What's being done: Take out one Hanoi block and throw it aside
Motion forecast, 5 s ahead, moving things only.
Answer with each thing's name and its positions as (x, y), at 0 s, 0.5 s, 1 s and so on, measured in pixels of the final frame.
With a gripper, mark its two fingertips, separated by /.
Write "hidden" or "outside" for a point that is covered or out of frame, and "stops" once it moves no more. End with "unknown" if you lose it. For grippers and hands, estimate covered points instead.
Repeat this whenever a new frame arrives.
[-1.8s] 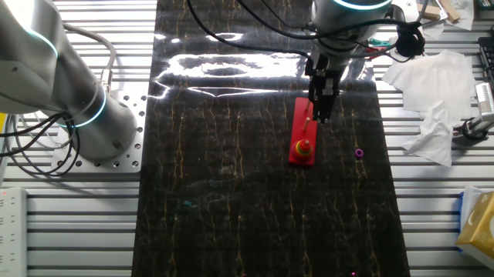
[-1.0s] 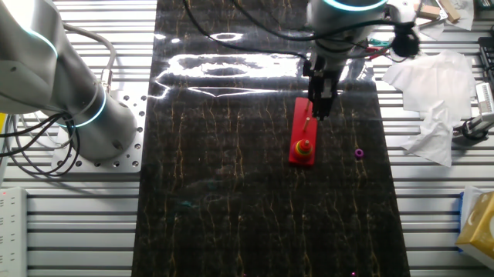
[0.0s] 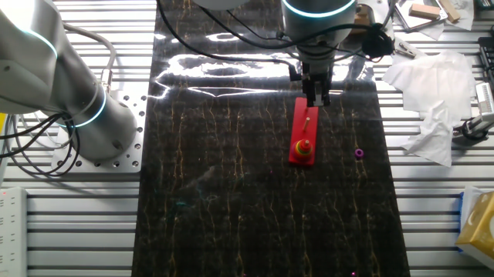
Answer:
gripper: (314, 100)/(314, 100) (314, 99)/(314, 99) (313, 99)/(313, 99) (314, 95)/(314, 102) (318, 95)/(319, 104) (318, 92)/(320, 108) (319, 92)/(321, 109) (319, 93)/(321, 109) (319, 93)/(321, 109) (320, 99)/(322, 116) (322, 107)/(324, 124)

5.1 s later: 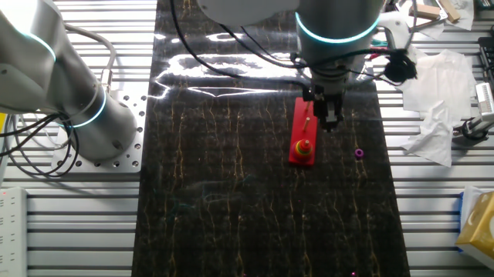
gripper: (322, 107)/(324, 124) (324, 117)/(327, 134) (325, 122)/(327, 139) (325, 124)/(328, 141) (324, 126)/(327, 143) (324, 129)/(327, 145) (321, 134)/(324, 149) (320, 135)/(324, 150) (321, 140)/(322, 148) stops

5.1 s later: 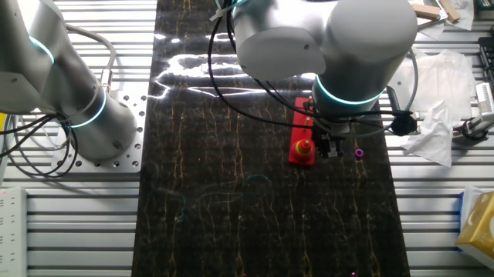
gripper: (320, 143)/(321, 151) (318, 141)/(320, 152) (313, 139)/(315, 155) (311, 139)/(313, 154) (308, 138)/(309, 153) (305, 138)/(306, 153) (304, 137)/(304, 152) stops

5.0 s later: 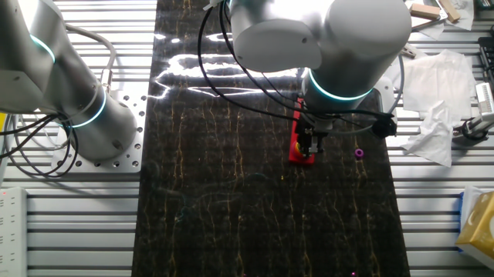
small red ring: hidden hidden hidden hidden hidden hidden (319, 140) (331, 135) (352, 128) (369, 121) (371, 119)
gripper: (302, 137)/(303, 151) (303, 140)/(303, 148) (303, 140)/(303, 148) (303, 140)/(304, 148) (304, 140)/(305, 147) (306, 137)/(307, 144) (312, 134)/(312, 142) (330, 128)/(331, 136) (355, 122)/(356, 130) (369, 117)/(370, 125) (369, 117)/(370, 124)

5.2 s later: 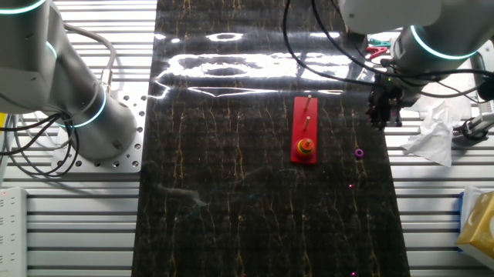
gripper: (370, 116)/(371, 124) (374, 115)/(374, 122) (372, 115)/(373, 122) (373, 114)/(374, 122) (373, 115)/(373, 122) (373, 115)/(373, 123) (372, 121)/(372, 128) (370, 128)/(371, 136) (366, 129)/(366, 137) (359, 131)/(359, 138) (356, 133)/(357, 140)

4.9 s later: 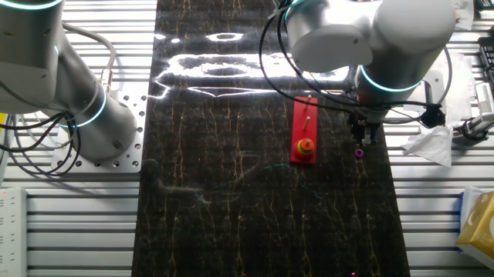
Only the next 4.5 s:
gripper: (356, 133)/(357, 140) (356, 135)/(356, 142) (356, 136)/(356, 143) (356, 138)/(356, 145) (356, 138)/(357, 145) (357, 139)/(357, 146) (356, 135)/(357, 149) (357, 128)/(360, 146) (361, 122)/(363, 127) (362, 127)/(362, 127)

